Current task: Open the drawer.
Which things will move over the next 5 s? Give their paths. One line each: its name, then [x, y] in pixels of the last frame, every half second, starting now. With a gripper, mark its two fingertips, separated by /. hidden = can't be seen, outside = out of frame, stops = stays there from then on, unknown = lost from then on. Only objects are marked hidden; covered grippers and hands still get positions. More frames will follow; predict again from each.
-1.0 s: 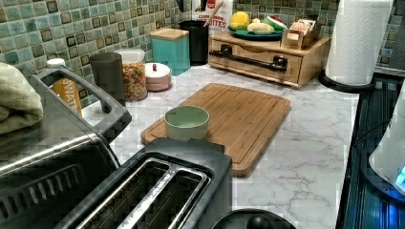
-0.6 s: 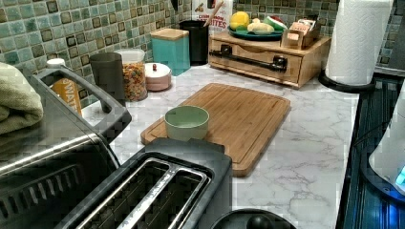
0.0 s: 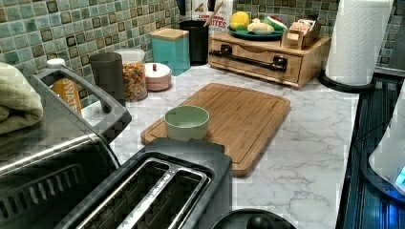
black robot gripper: [182, 15]/[211, 11] [193, 23]/[215, 18] [212, 37]/[234, 31] [220, 45]/[240, 37] [223, 48]/[241, 39] [225, 50]/[243, 41] [227, 54]/[244, 44] [230, 59]/[247, 50] [232, 65]/[249, 56] [234, 72]/[252, 63] [235, 79]/[252, 68]

